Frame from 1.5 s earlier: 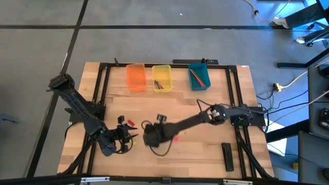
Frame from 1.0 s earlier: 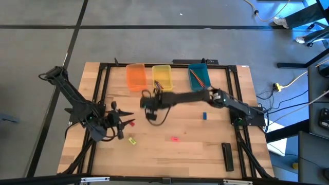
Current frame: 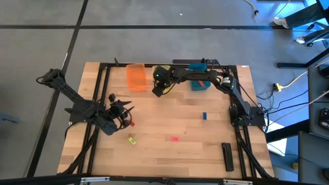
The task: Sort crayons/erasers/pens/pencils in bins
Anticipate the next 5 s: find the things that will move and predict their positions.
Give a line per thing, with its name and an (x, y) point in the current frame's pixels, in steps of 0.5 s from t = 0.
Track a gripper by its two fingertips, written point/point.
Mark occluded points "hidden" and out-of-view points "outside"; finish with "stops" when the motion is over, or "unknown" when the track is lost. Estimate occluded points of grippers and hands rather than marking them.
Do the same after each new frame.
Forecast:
blue eraser: (205, 116) (205, 116) (205, 116) (205, 116) hidden hidden hidden (184, 114) (172, 106) (160, 99) (148, 95)
robot's left gripper: (132, 102)/(134, 106) (132, 97)/(135, 101) (132, 97)/(135, 101) (140, 95)/(142, 99) (154, 98)/(156, 102) (156, 100)/(157, 104) (157, 100)/(158, 104) (157, 103)/(158, 107) (156, 102)/(158, 107) (156, 101)/(157, 105) (152, 97)/(153, 101)
robot's right gripper: (158, 87)/(159, 86) (160, 83)/(161, 82) (160, 83)/(163, 77) (190, 107)/(189, 99) (210, 116)/(204, 112) (208, 116)/(202, 114) (206, 117)/(203, 115) (189, 116)/(187, 114) (173, 109)/(172, 105) (160, 98)/(161, 95) (148, 99)/(149, 95)

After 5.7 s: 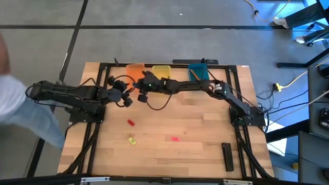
blue eraser: (135, 85) (131, 89) (130, 89) hidden hidden hidden hidden hidden hidden hidden hidden
robot's left gripper: (129, 84)/(132, 88) (125, 87)/(127, 90) (126, 88)/(128, 90) (127, 88)/(129, 90) (129, 89)/(129, 90) (127, 84)/(127, 84) (133, 80)/(133, 81) (138, 78)/(139, 78) (139, 78)/(139, 78) (138, 76)/(139, 77) (138, 72)/(140, 75)
robot's right gripper: (135, 87)/(136, 84) (131, 90)/(132, 86) (131, 89)/(131, 86) (129, 90)/(129, 87) (129, 90)/(129, 87) (135, 88)/(136, 85) (139, 99)/(140, 96) (156, 92)/(156, 92) (162, 92)/(162, 91) stops

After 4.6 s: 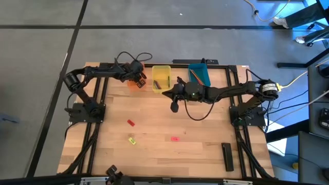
pink eraser: (174, 139) (174, 139) (174, 139) (174, 139) (174, 139) (173, 133) (169, 120) (165, 113) (170, 107) (179, 101) hidden
robot's left gripper: (137, 75)/(139, 77) (139, 75)/(141, 78) (153, 94)/(154, 98) (158, 112)/(158, 116) (161, 118)/(160, 122) (162, 116)/(161, 121) (163, 113)/(162, 117) (163, 112)/(162, 115) stops
robot's right gripper: (162, 94)/(162, 93) (163, 96)/(163, 96) (168, 130)/(168, 127) (175, 144)/(174, 138) (176, 141)/(176, 137) (174, 135)/(174, 133) (170, 122)/(170, 120) (166, 114)/(166, 112) (166, 112)/(166, 110) (171, 108)/(172, 106) (179, 103)/(180, 98)

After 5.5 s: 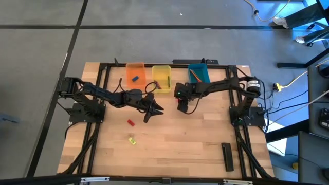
pink eraser: (179, 101) (179, 101) (178, 103) (168, 109) (162, 113) (162, 113) (161, 109) (158, 103) hidden hidden hidden
robot's left gripper: (164, 110)/(163, 113) (164, 110)/(163, 114) (163, 110)/(162, 114) (162, 113)/(161, 117) (161, 110)/(161, 114) (162, 110)/(161, 114) (161, 113)/(161, 114) (149, 92)/(149, 92) (134, 76)/(135, 76) (134, 74)/(135, 74) (135, 72)/(138, 74)
robot's right gripper: (180, 102)/(181, 97) (180, 105)/(181, 101) (179, 104)/(179, 104) (166, 115)/(166, 114) (160, 113)/(160, 112) (163, 114)/(163, 113) (163, 115)/(163, 113) (172, 107)/(175, 101) (168, 109)/(170, 104) (163, 111)/(165, 105) (158, 116)/(160, 111)

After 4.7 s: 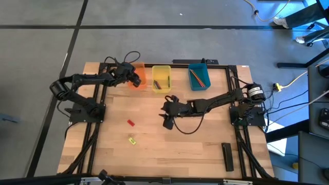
red eraser: (131, 123) (131, 123) (131, 123) (131, 123) (131, 124) hidden hidden (147, 114) stops
robot's left gripper: (134, 73)/(136, 75) (137, 73)/(140, 75) (138, 85)/(140, 88) (134, 92)/(136, 96) (133, 91)/(135, 94) (133, 91)/(135, 95) (133, 92)/(134, 95) (139, 100)/(140, 104) (145, 106)/(144, 110) stops
robot's right gripper: (159, 115)/(161, 109) (157, 116)/(159, 111) (142, 120)/(143, 115) (129, 124)/(130, 117) (131, 126)/(132, 121) (132, 126)/(132, 126) (141, 117)/(141, 116) (147, 114)/(147, 113) stops

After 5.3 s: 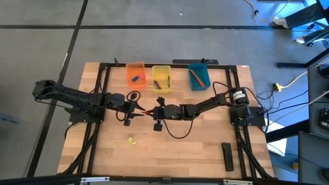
red eraser: (146, 113) (147, 112) (139, 84) (136, 73) hidden hidden hidden hidden (136, 75) stops
robot's left gripper: (145, 111)/(144, 115) (145, 112)/(145, 113) (138, 79)/(138, 79) (135, 74)/(135, 74) (137, 77)/(137, 77) (134, 75)/(136, 76) (138, 71)/(141, 74) (143, 87)/(145, 91) (139, 98)/(141, 101) stops
robot's right gripper: (146, 113)/(146, 112) (146, 114)/(146, 112) (155, 102)/(158, 96) (157, 106)/(160, 99) (157, 107)/(160, 101) (157, 107)/(161, 101) (147, 118)/(149, 111) (136, 131)/(137, 124) (133, 142)/(131, 135) (136, 147)/(132, 142) (135, 146)/(132, 141)

